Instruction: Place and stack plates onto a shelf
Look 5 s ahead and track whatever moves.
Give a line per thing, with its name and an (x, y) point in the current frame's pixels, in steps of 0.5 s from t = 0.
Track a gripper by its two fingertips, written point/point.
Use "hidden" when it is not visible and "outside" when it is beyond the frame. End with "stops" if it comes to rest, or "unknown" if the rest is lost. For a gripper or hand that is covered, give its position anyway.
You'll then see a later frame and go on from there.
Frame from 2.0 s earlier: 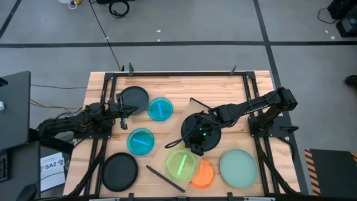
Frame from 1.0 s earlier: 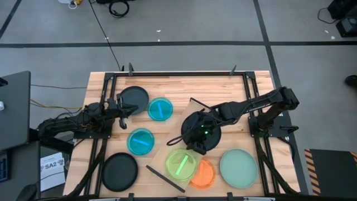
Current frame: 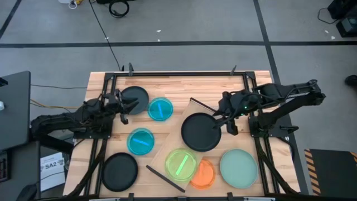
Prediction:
translucent teal plate: (160, 109) (160, 109) (160, 109) (160, 109) (161, 108) (161, 108) (158, 106) (163, 104) (167, 96) (174, 105) (180, 139)
robot's left gripper: (138, 99)/(139, 102) (151, 102)/(151, 105) (153, 112)/(153, 116) (152, 117)/(151, 121) (153, 116)/(153, 120) (154, 117)/(153, 119) (155, 117)/(155, 118) (160, 113)/(160, 113) (162, 104)/(162, 104) (170, 113)/(170, 113) (169, 158)/(169, 158)
robot's right gripper: (214, 122)/(213, 116) (224, 114)/(224, 109) (225, 117)/(226, 112) (223, 119)/(223, 115) stops

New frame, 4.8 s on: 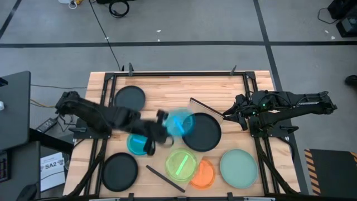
translucent teal plate: (179, 123) (181, 158) stops
robot's left gripper: (170, 137)/(170, 137) (169, 171)/(169, 171) (169, 173)/(169, 173) (169, 171)/(169, 172) (168, 170)/(168, 172) (169, 168)/(166, 173) (170, 167)/(166, 175) (170, 166)/(165, 175) (168, 159)/(164, 168) (158, 133)/(157, 143) (141, 109)/(143, 117)

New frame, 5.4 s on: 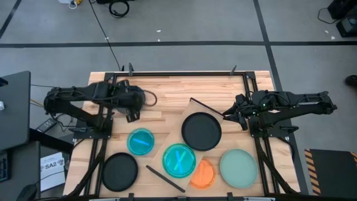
dark gray plate: (130, 99) (130, 99) (130, 99) (130, 99) (130, 99) (130, 99) (129, 98) (137, 89) (157, 75) (167, 80) (170, 85)
robot's left gripper: (136, 97)/(139, 105) (137, 86)/(141, 93) (134, 99)/(138, 105) (132, 109)/(135, 114) (136, 106)/(140, 111) (135, 108)/(138, 113) (137, 108)/(137, 109) (145, 97)/(145, 98) (160, 89)/(160, 89) (164, 97)/(164, 98) (165, 102)/(164, 102)
robot's right gripper: (223, 119)/(223, 115) (223, 120)/(223, 116) (223, 120)/(223, 116) (223, 120)/(223, 116) (223, 120)/(223, 116) (223, 120)/(223, 116) (223, 120)/(223, 116) (221, 118)/(221, 114) (212, 100)/(213, 97) (205, 88)/(206, 87) (198, 84)/(198, 84)

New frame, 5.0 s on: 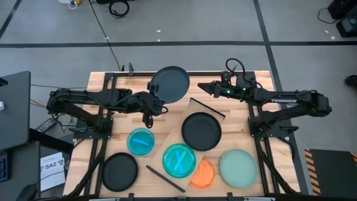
dark gray plate: (170, 85) (168, 88) (165, 90) (164, 90) (165, 90) (165, 91) (166, 91) (167, 91) (169, 92) (173, 85) (177, 74)
robot's left gripper: (165, 102)/(164, 102) (162, 105)/(162, 106) (157, 106)/(157, 107) (157, 106)/(157, 107) (157, 106)/(157, 107) (157, 106)/(156, 107) (158, 106)/(157, 107) (162, 103)/(160, 107) (167, 103)/(165, 109) (173, 104)/(171, 110) (173, 111)/(172, 118)
robot's right gripper: (198, 84)/(198, 84) (193, 87)/(193, 87) (192, 84)/(192, 85) (192, 82)/(193, 82) (184, 87)/(185, 87) (181, 91)/(182, 91) (181, 91)/(182, 91) (182, 92)/(182, 92) (182, 91)/(183, 91) (185, 83)/(185, 84) (188, 74)/(188, 74)

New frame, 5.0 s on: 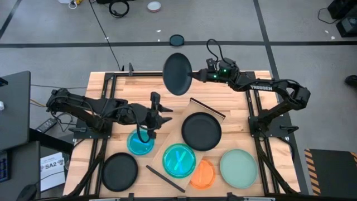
dark gray plate: (177, 74) (177, 74) (185, 95) (196, 119) (201, 127) (202, 129) stops
robot's left gripper: (173, 111)/(172, 118) (163, 114)/(163, 120) (159, 114)/(159, 120) (159, 114)/(159, 120) (159, 114)/(159, 120) (159, 114)/(159, 121) (159, 114)/(159, 120) (159, 114)/(159, 121) (159, 114)/(159, 121) (159, 114)/(159, 121) (152, 122)/(153, 129)
robot's right gripper: (188, 74)/(188, 74) (186, 70)/(186, 70) (195, 85)/(195, 85) (204, 106)/(204, 106) (208, 111)/(208, 111) (209, 115)/(210, 114) (208, 114)/(209, 113) (207, 115)/(209, 112) (207, 116)/(209, 111) (207, 116)/(209, 111) (211, 116)/(212, 111)

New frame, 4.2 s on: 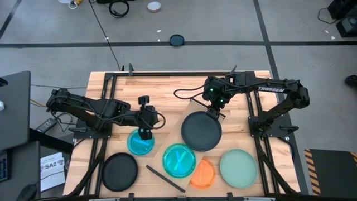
robot's left gripper: (159, 114)/(159, 121) (157, 118)/(157, 125) (148, 124)/(148, 130) (140, 130)/(142, 137) (127, 141)/(128, 147) (122, 149)/(123, 154) (122, 149)/(123, 154) (121, 150)/(122, 155) (120, 154)/(120, 155) (119, 158)/(119, 159) (115, 156)/(115, 157)
robot's right gripper: (207, 116)/(209, 111) (207, 116)/(209, 111) (213, 113)/(214, 108) (218, 110)/(220, 105) (220, 117)/(221, 111) (221, 120)/(222, 114) (220, 124)/(220, 118) stops

